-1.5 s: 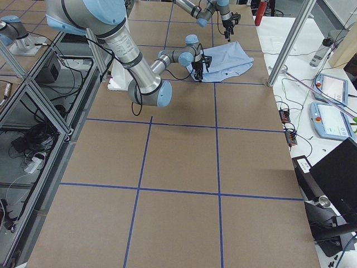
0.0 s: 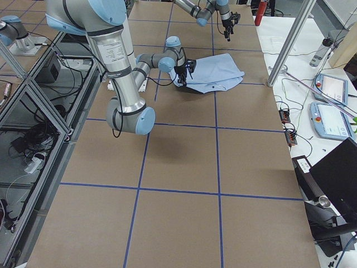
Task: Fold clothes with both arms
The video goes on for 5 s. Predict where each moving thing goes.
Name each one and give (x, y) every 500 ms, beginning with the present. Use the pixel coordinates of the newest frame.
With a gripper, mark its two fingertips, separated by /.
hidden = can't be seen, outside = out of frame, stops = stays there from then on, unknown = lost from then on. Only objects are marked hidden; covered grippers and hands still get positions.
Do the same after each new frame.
light blue shirt: (208, 73) (199, 78) (191, 82) stops
robot's right gripper: (184, 86)/(184, 86) (163, 89)/(163, 89) (160, 86)/(159, 91) (159, 79)/(159, 88) (158, 81)/(161, 88) (156, 81)/(159, 87) stops

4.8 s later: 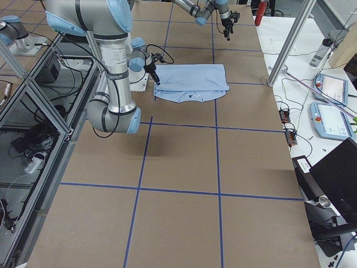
robot's left gripper: (231, 35)/(228, 42) (231, 35)/(228, 42) (231, 35)/(228, 42) (230, 36)/(227, 42) (230, 36)/(227, 42) (230, 36)/(227, 42) (229, 36)/(226, 42) (217, 36)/(215, 40) (194, 41)/(194, 42) (172, 54)/(174, 55) (160, 62)/(162, 64)
robot's right gripper: (156, 81)/(159, 85) (157, 83)/(158, 84) (159, 82)/(159, 82) (160, 87)/(160, 87) (154, 95)/(154, 95) (152, 94)/(152, 97) (162, 80)/(163, 90) (167, 73)/(166, 84) (169, 73)/(166, 86) (173, 76)/(170, 88) (173, 76)/(170, 89)

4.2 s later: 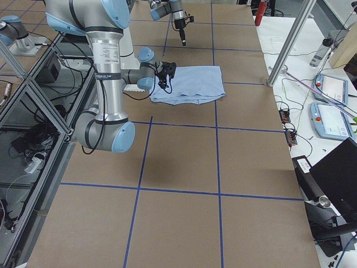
robot's left gripper: (182, 47)/(183, 48) (165, 58)/(167, 59) (158, 65)/(160, 66) (155, 67)/(157, 69) (154, 69)/(156, 70) stops
robot's right gripper: (171, 74)/(168, 87) (173, 76)/(170, 89) (173, 76)/(170, 89) (174, 77)/(170, 89) (174, 77)/(170, 89) (173, 77)/(170, 89) (174, 77)/(170, 90) (174, 78)/(170, 90) (173, 85)/(168, 96) (168, 93)/(161, 103) (162, 94)/(156, 104)

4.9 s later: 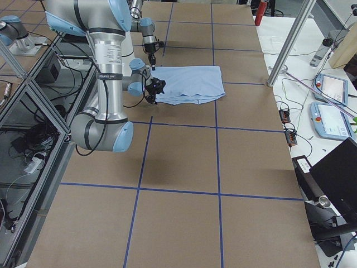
light blue shirt: (187, 85) (187, 85) (187, 85) (187, 85) (187, 85) (187, 83) (186, 81) (181, 76) (185, 77) (188, 78) (191, 79)
robot's left gripper: (154, 71)/(154, 71) (154, 71)/(154, 71) (153, 71)/(154, 71) (153, 71)/(154, 71) (153, 71)/(153, 71) (153, 70)/(153, 70) (151, 59)/(151, 59) (152, 45)/(152, 45) (169, 48)/(169, 48) (179, 55)/(179, 55) (185, 56)/(185, 56)
robot's right gripper: (163, 94)/(157, 104) (162, 95)/(156, 104) (163, 94)/(158, 103) (165, 95)/(161, 103) (166, 95)/(163, 99) (165, 96)/(164, 96) (165, 88)/(165, 89) (165, 79)/(164, 79) (179, 77)/(178, 78) (192, 81)/(192, 82) (199, 85)/(198, 86)

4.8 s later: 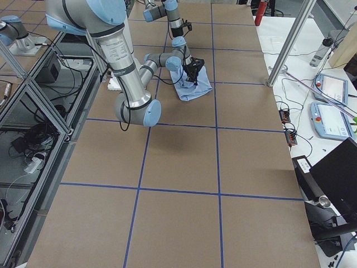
robot's left gripper: (183, 55)/(183, 55) (188, 57)/(188, 57) (189, 57)/(189, 58) (190, 54)/(191, 57) (190, 51)/(191, 56) (190, 51)/(191, 55) (190, 51)/(191, 55) (190, 51)/(191, 55) (190, 52)/(191, 56) (190, 59)/(193, 63) (192, 64)/(194, 66)
robot's right gripper: (197, 84)/(197, 85) (200, 86)/(200, 87) (202, 86)/(202, 86) (205, 77)/(201, 85) (197, 77)/(193, 86) (194, 81)/(192, 87) (198, 84)/(198, 84) (210, 84)/(210, 84) (215, 75)/(214, 78) (217, 67)/(215, 75) (217, 67)/(215, 76)

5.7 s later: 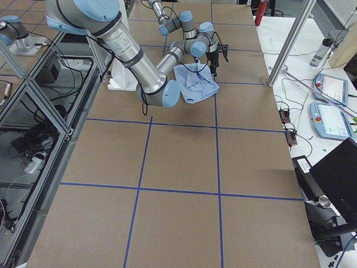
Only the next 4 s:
robot's left gripper: (197, 63)/(197, 63) (203, 62)/(203, 62) (204, 61)/(205, 62) (204, 54)/(207, 58) stops
robot's right gripper: (217, 67)/(215, 76) (217, 68)/(215, 77) (211, 65)/(209, 74) (200, 70)/(197, 78) (196, 75)/(193, 82) (196, 77)/(193, 83) (195, 79)/(195, 80) (195, 79)/(195, 80) (194, 79)/(191, 85)

